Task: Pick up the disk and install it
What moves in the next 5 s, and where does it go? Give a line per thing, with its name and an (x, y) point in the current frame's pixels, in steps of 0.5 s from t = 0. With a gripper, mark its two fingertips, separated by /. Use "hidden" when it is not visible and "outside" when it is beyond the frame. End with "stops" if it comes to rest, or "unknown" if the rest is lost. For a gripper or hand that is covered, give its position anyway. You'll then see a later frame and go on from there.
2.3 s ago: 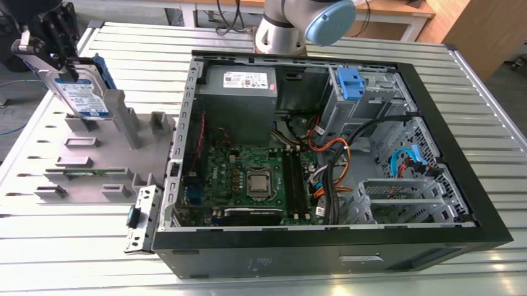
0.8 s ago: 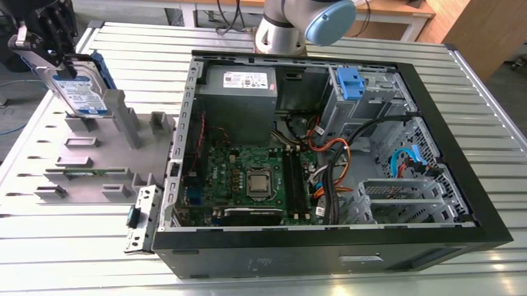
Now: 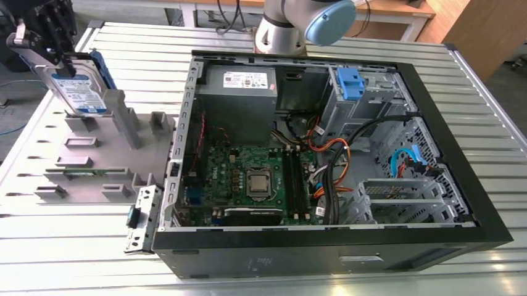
hard disk in blue caddy: (80, 87) (79, 85) (78, 83) (77, 81) (76, 79) (75, 78) (74, 76) (72, 73) (69, 68) stops
black robot gripper: (68, 76)/(72, 67) (66, 73)/(70, 64) (64, 70)/(68, 62) (63, 69)/(67, 60) (62, 67)/(66, 59) (61, 66)/(65, 57) (60, 64)/(64, 55) (57, 60)/(61, 52) (54, 55)/(58, 47) stops

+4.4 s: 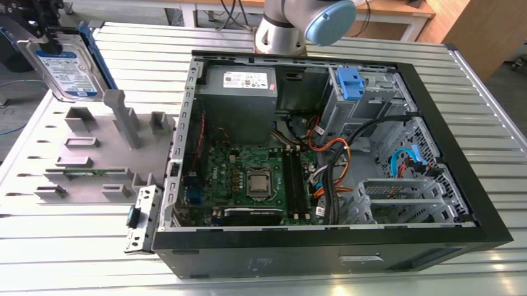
hard disk in blue caddy: (68, 65) (68, 65) (67, 64) (67, 63) (63, 57) (59, 50) (56, 44) (53, 39) (50, 35) stops
black robot gripper: (52, 52)/(56, 44) (52, 52)/(56, 44) (52, 51)/(56, 43) (51, 49)/(55, 41) (46, 42)/(50, 34) (41, 34)/(45, 26) (37, 27)/(41, 19) (32, 21)/(37, 12) (30, 16)/(34, 8) stops

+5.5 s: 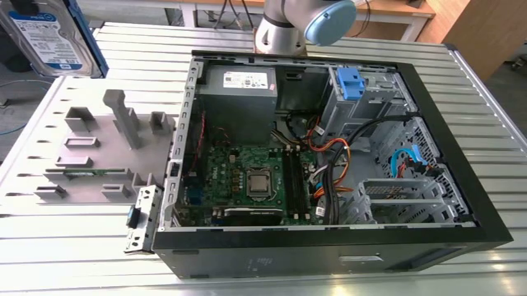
hard disk in blue caddy: (49, 32) (45, 26) (41, 20) (38, 15) (34, 9) (30, 4) (32, 7) (33, 6) (32, 3) hidden hidden

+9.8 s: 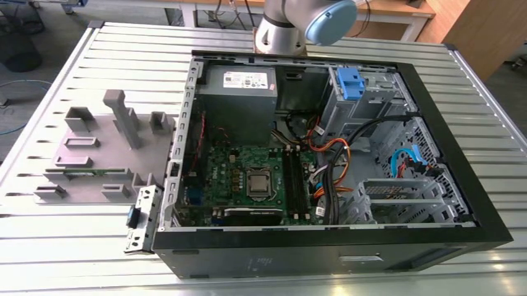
hard disk in blue caddy: hidden hidden (64, 0) (77, 0) (89, 0) (102, 0) (115, 0) (128, 0) (140, 0) (152, 0) (163, 0)

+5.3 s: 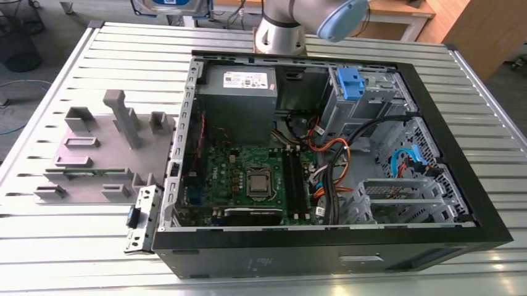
hard disk in blue caddy: (170, 0) (182, 0) (191, 0) (195, 0) (199, 0) (201, 0) (203, 0) (206, 0) (210, 0) (214, 0) (217, 0)

